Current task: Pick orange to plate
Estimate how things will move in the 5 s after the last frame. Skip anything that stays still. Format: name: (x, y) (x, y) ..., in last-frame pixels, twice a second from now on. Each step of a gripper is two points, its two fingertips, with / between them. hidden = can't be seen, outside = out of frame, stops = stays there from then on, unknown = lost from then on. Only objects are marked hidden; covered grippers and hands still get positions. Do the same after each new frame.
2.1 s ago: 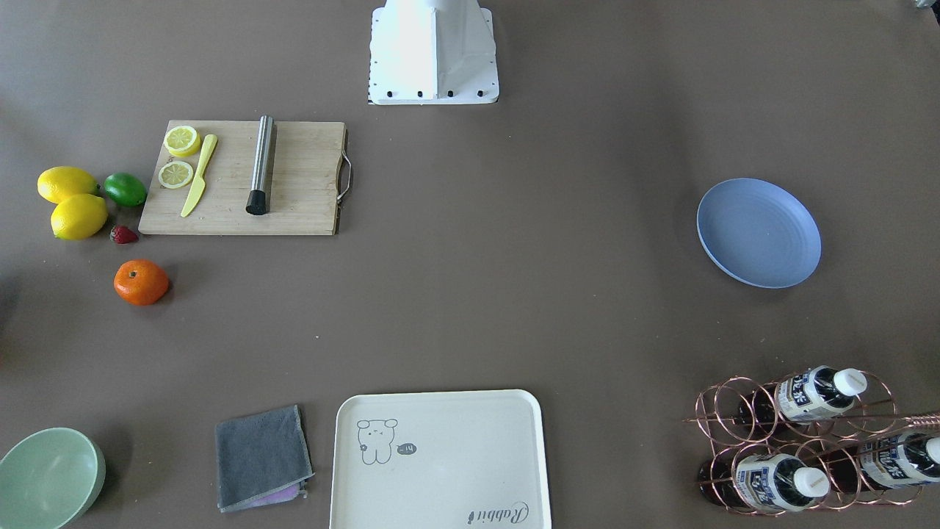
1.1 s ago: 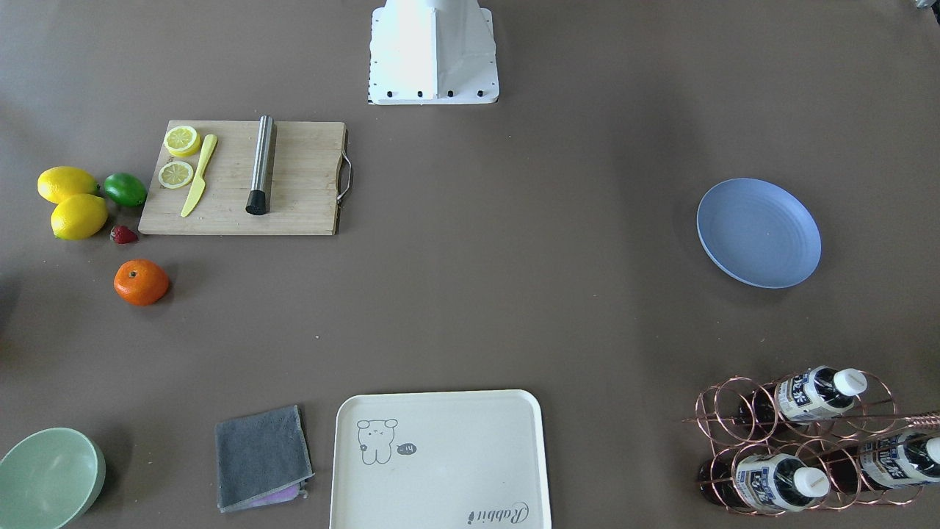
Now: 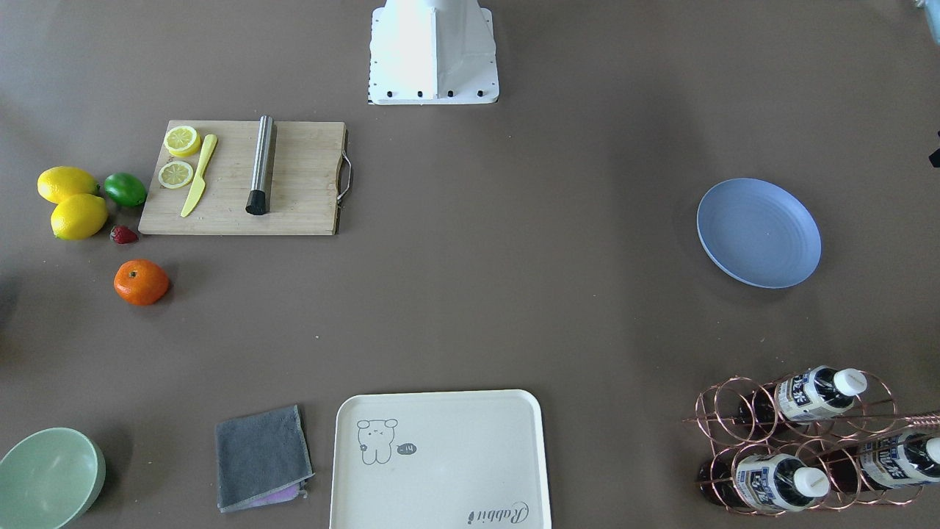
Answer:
blue plate: (758, 232) (758, 232) (758, 232) (757, 233) (756, 234) (749, 237) (684, 241) (556, 233) (463, 225) (445, 220) (445, 222)
orange fruit: (141, 282) (141, 282) (141, 282) (141, 282) (141, 282) (141, 282) (141, 282) (141, 282) (142, 282) (143, 281) (175, 274)
robot's left gripper: outside/(936, 163) outside/(922, 166) (914, 197)/(864, 191) (851, 235)/(808, 228) (823, 244)/(796, 240) (805, 248)/(801, 247) (759, 240)/(757, 240) (608, 232)/(606, 232) (513, 216)/(511, 216) (502, 215)/(500, 215) (503, 217)/(501, 217)
robot's right gripper: outside outside outside outside outside outside outside (35, 244)/outside (142, 272)/(85, 283) (174, 283)/(118, 294) (167, 280)/(114, 293)

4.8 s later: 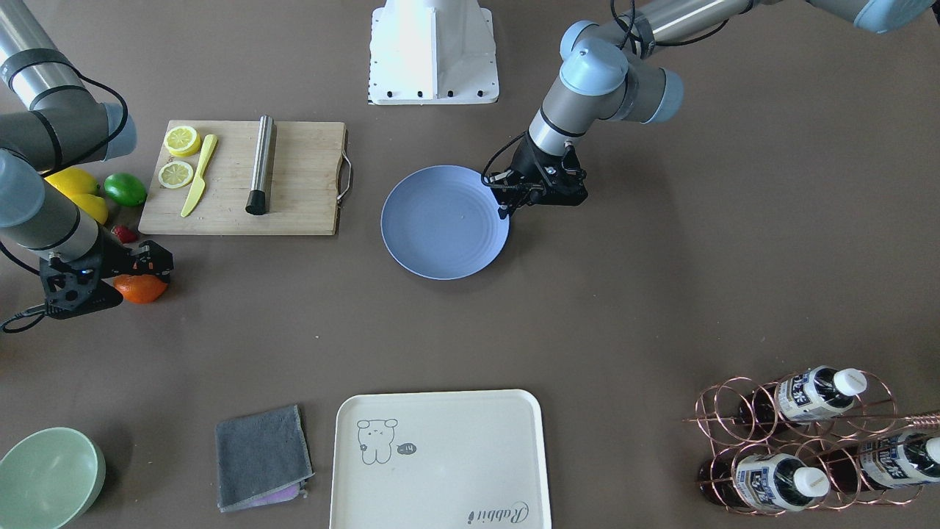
orange fruit: (139, 281) (229, 264) (319, 247) (388, 227) (448, 207) stops
robot's left gripper: (503, 217)/(501, 217) (511, 221)/(500, 221) (571, 224)/(525, 223) (625, 238)/(577, 238) (638, 239)/(590, 240) (639, 238)/(590, 238) (675, 236)/(626, 238) (813, 235)/(760, 234) (926, 199)/(879, 195) outside/(909, 182) outside
robot's right gripper: (168, 280)/(113, 293) (178, 281)/(134, 292) (324, 257)/(281, 262) (440, 213)/(401, 214) (469, 211)/(428, 212) (469, 208)/(420, 209) (333, 215)/(276, 212) (113, 218)/(43, 224) outside outside outside

